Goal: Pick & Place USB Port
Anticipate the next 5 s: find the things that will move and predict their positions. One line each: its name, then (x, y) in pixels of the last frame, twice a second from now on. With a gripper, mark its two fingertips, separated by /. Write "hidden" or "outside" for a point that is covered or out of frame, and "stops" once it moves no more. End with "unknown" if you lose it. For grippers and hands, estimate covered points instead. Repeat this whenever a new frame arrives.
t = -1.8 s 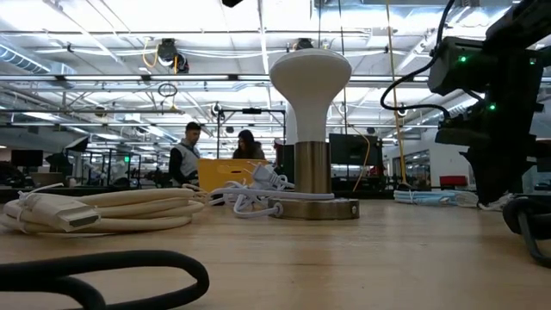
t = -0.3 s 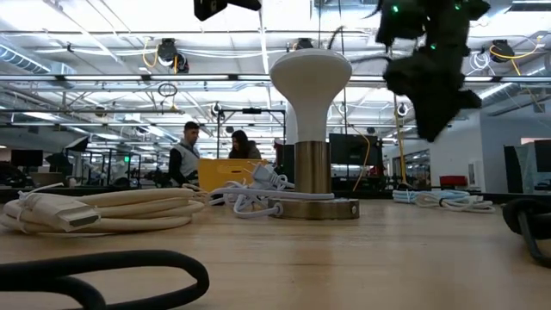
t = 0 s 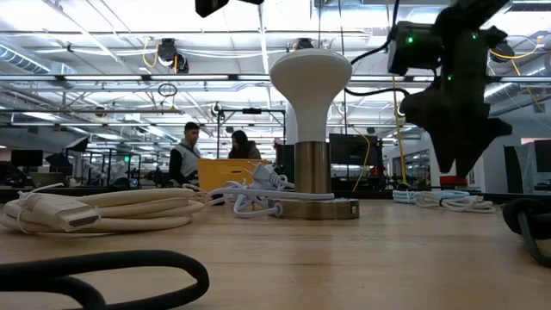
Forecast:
small white USB cable bundle: (455, 201) (455, 201) (405, 191) (318, 138) (264, 129) (250, 146) hidden hidden hidden hidden hidden
robot's right gripper: (442, 168)/(458, 173) (443, 199)/(458, 204) (403, 182)/(404, 183) (316, 111)/(316, 111) (252, 112)/(252, 112) (253, 138)/(253, 138) (247, 131)/(251, 135) (248, 117)/(257, 127) (373, 85)/(378, 87) (452, 167)/(457, 166) (457, 185)/(463, 182)

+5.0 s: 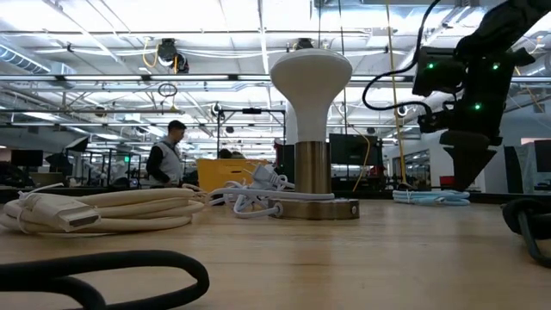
coiled light blue cable: (431, 197) (431, 197) (429, 197) (428, 197) (425, 189) (422, 153) (418, 117) (427, 83) (490, 53) (540, 29) hidden
robot's left gripper: outside outside outside outside outside outside outside (305, 29)/(307, 11) outside (333, 22)/(336, 1) (341, 19)/outside
robot's right gripper: (457, 185)/(463, 182) (451, 202)/(457, 199) (454, 204)/(455, 204) (396, 153)/(397, 153) (402, 179)/(413, 178) (411, 199)/(421, 199) (404, 162)/(405, 163) (400, 44)/(401, 45) (388, 15)/(388, 18) outside outside

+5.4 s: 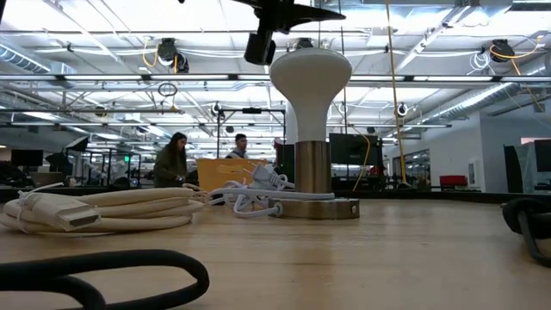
robot's left gripper: (346, 15)/outside (344, 19)/outside (347, 11)/outside outside outside outside outside outside outside outside (78, 114)/(43, 117)

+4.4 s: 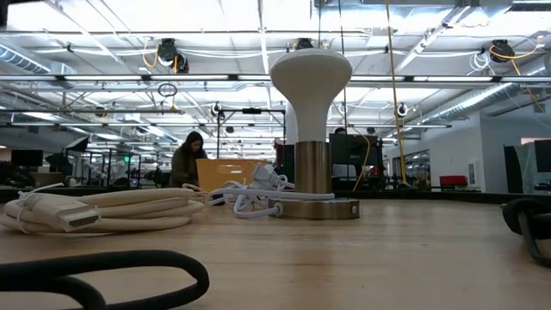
coiled cream HDMI cable: (100, 210) (100, 210) (100, 210) (96, 207) (96, 156) (155, 19) hidden hidden hidden hidden hidden
robot's left gripper: outside (66, 118)/(31, 120) (55, 166)/(10, 171) (54, 216)/(10, 225) (60, 134)/(58, 133) outside outside outside outside outside outside
robot's right gripper: outside outside outside outside outside outside outside outside outside outside (350, 2)/(357, 10)

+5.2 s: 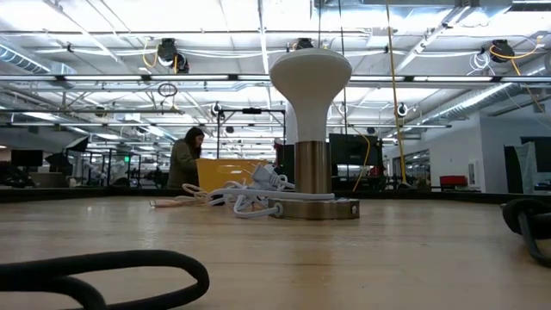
coiled cream HDMI cable: hidden (168, 1) (165, 3) (185, 3) (205, 3) (217, 2) (202, 2) (178, 2) hidden (327, 3) hidden

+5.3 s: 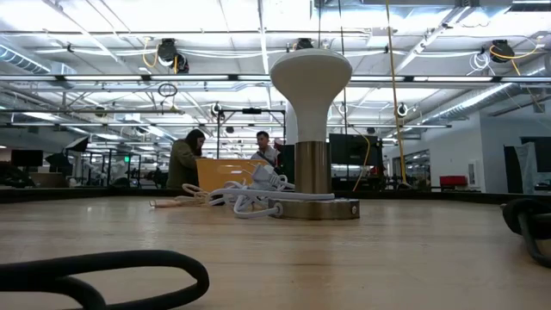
coiled cream HDMI cable: hidden hidden (482, 9) (492, 4) hidden hidden hidden hidden hidden hidden hidden

